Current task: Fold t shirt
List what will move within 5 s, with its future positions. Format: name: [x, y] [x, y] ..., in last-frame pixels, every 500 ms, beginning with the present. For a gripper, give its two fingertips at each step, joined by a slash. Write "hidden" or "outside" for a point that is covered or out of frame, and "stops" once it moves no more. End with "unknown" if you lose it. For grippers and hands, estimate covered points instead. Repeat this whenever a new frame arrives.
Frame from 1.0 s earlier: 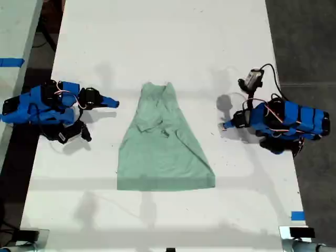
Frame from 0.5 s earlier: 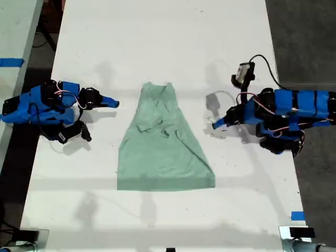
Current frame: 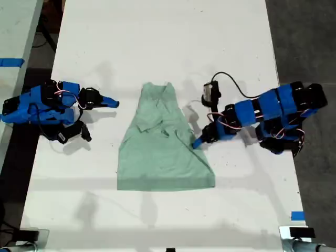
robot's right gripper: [210, 141]/[197, 144] [208, 152]/[198, 155] [214, 142]/[213, 142] [215, 146]/[208, 148] [210, 137]/[209, 137] [179, 144]/[169, 147] [190, 139]/[178, 143] [221, 132]/[211, 133] [216, 139]/[212, 139] [185, 154]/[184, 154] [209, 145]/[192, 152]

